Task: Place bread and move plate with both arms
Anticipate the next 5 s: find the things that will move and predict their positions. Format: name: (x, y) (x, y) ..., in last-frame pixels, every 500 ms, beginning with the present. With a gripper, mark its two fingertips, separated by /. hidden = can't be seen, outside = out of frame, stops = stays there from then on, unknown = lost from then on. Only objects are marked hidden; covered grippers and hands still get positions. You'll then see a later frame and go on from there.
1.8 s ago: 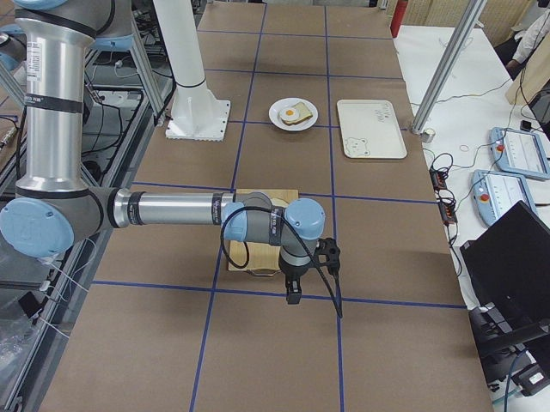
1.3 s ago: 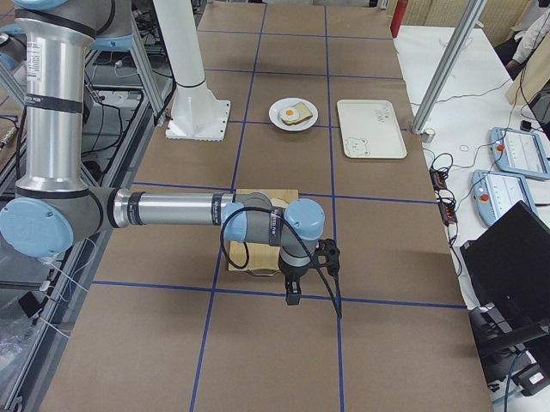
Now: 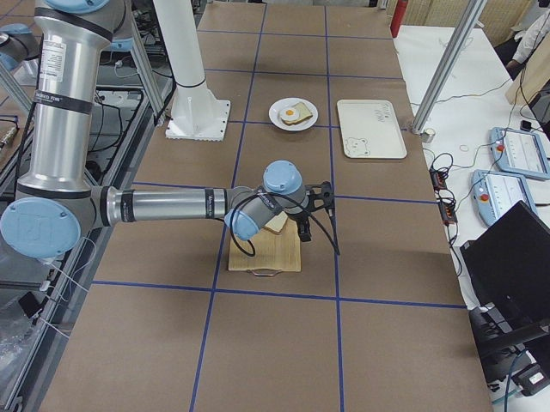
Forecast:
robot's right gripper: (305, 210)/(309, 236) (289, 211)/(286, 236) (282, 218)/(278, 238) (279, 224)/(276, 237) (277, 223)/(274, 236) (275, 226)/(273, 235) (271, 227)/(271, 229) (270, 224)/(270, 225) (275, 213)/(275, 215) (286, 194)/(286, 195) (311, 160)/(310, 161)

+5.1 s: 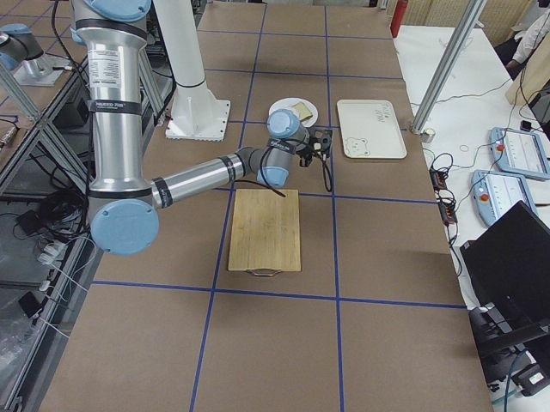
plain bread slice: hidden hidden (302, 101) (299, 104) (297, 107) (295, 110) hidden hidden hidden hidden (294, 112)
robot's left gripper: outside outside outside outside outside outside outside (323, 6)/(318, 10) (312, 32)/(312, 31) (299, 61)/(300, 59) (288, 88)/(291, 86)
robot's right gripper: (313, 155)/(313, 156) (312, 114)/(312, 116) (300, 103)/(299, 104) (295, 105)/(294, 106) (290, 115)/(289, 115) (291, 113)/(287, 119) (311, 106)/(303, 121) (337, 136)/(336, 152) (345, 184)/(353, 206) (321, 239)/(330, 266) (311, 252)/(318, 282)

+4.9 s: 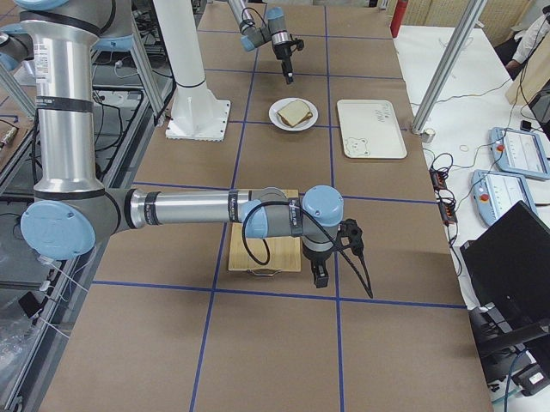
plain bread slice: (294, 112) (294, 112) (294, 112) (293, 114) (292, 116) (296, 116) (317, 110) (336, 109) (353, 114) (370, 119) (376, 120)
white round plate: (293, 114) (293, 115) (293, 115) (293, 116) (292, 118) (296, 118) (317, 111) (336, 111) (352, 116) (369, 120) (374, 122)
toast with fried egg: (295, 114) (295, 115) (295, 115) (294, 117) (293, 119) (297, 119) (318, 112) (337, 112) (353, 116) (370, 121) (375, 123)
robot's left gripper: (289, 85)/(291, 83) (291, 101)/(293, 100) (290, 103)/(292, 103) (288, 106)/(289, 106) (285, 109)/(285, 108) (283, 107)/(284, 107) (298, 102)/(298, 101) (334, 101)/(334, 101) (356, 109)/(357, 109) (352, 112)/(355, 111) (333, 99)/(341, 97)

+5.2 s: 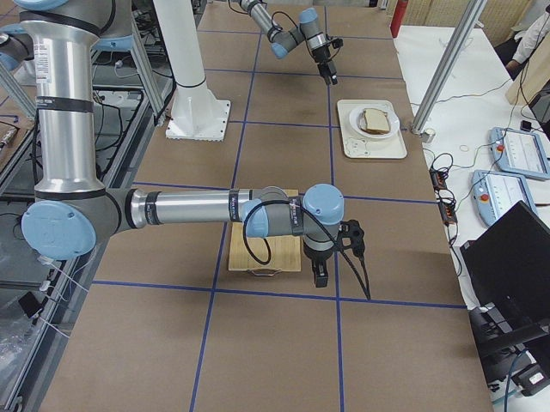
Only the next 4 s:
robot's left gripper: (329, 88)/(335, 87) (328, 49)/(326, 56) (332, 8)/(326, 18) outside outside stops
robot's right gripper: (313, 252)/(318, 281) (309, 263)/(313, 293) (301, 270)/(306, 300) (302, 268)/(307, 298) (304, 266)/(309, 296) (305, 266)/(310, 296) (305, 265)/(310, 295) (306, 261)/(310, 291) (306, 259)/(309, 289)

